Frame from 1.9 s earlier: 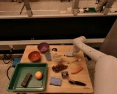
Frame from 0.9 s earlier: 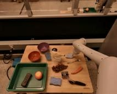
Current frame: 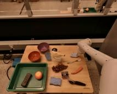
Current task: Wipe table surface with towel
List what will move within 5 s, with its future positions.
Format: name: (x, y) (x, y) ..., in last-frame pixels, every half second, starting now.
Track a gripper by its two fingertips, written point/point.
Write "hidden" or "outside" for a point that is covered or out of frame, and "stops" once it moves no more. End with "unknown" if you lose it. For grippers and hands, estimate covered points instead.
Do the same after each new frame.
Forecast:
small blue-gray towel: (74, 55) (74, 54) (70, 54) (70, 55) (72, 57) (75, 56) (75, 54) (72, 54) (70, 56) (69, 58) (72, 57)
robot's right gripper: (78, 54)/(78, 54) (78, 53)/(78, 53) (73, 53)/(73, 52) (73, 54)/(73, 54) (75, 56)/(75, 55) (79, 56)/(79, 55) (80, 54)/(80, 53) (76, 53)/(75, 53) (71, 54)/(71, 53) (72, 56)/(72, 56) (77, 57)/(76, 56)

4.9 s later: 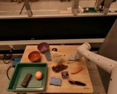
small blue-gray towel: (72, 58) (75, 56) (71, 55) (68, 54) (68, 56) (72, 57) (75, 55) (74, 52) (70, 54) (69, 56) (73, 56)
robot's right gripper: (76, 57)/(75, 56) (78, 55)/(78, 55) (77, 53)/(77, 53) (72, 53)/(71, 52) (72, 55)/(71, 54) (75, 56)/(75, 56) (79, 55)/(79, 54) (78, 51)/(77, 51) (72, 52)/(72, 51) (71, 55)/(71, 54) (76, 56)/(76, 56)

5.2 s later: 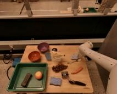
small blue-gray towel: (75, 57) (74, 54) (69, 54) (68, 56) (72, 57) (75, 56) (74, 54) (69, 54) (67, 56) (69, 56) (72, 55)
robot's right gripper: (78, 56)/(78, 55) (78, 53)/(78, 52) (73, 53)/(73, 52) (71, 55)/(71, 54) (76, 56)/(75, 55) (78, 55)/(78, 54) (78, 53)/(78, 53) (73, 52)/(72, 52) (69, 55)/(69, 55) (74, 56)/(74, 56) (76, 54)/(76, 53)

